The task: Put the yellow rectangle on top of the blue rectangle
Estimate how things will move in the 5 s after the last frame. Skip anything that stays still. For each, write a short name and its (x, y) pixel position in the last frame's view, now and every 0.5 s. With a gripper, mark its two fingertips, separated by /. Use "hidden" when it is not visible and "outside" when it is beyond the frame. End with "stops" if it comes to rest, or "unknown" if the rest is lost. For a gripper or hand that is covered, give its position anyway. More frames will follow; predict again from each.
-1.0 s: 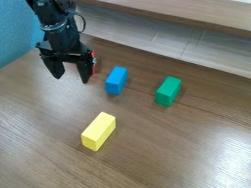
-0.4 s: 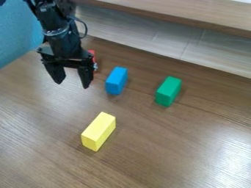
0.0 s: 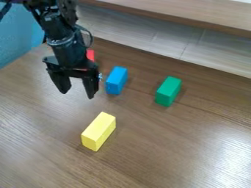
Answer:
yellow rectangular block: (98, 131) (98, 131) (98, 131) (98, 131) (97, 125) (97, 105) (95, 72) (103, 75) (106, 71) (109, 68) (117, 67)
blue rectangular block: (116, 80) (116, 80) (116, 80) (116, 80) (116, 80) (116, 80) (116, 80) (122, 82) (125, 82) stops
black robot gripper: (65, 93)/(91, 98) (69, 110)/(95, 118) (75, 123)/(100, 134) (75, 131)/(101, 142) (78, 129)/(102, 139) (82, 111)/(103, 117) (83, 79)/(102, 82) (92, 82)/(110, 84) (96, 78)/(115, 80) (99, 75)/(117, 77) (108, 73)/(126, 75)

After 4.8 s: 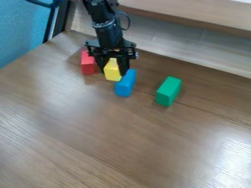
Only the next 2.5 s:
yellow rectangular block: (114, 67) (122, 66) (128, 65) (126, 70) (126, 72) (127, 73)
black robot gripper: (104, 73)/(123, 76) (112, 72)/(131, 74) (118, 71)/(138, 74) (116, 77)/(135, 79) (115, 77)/(136, 80) (113, 77)/(136, 80)

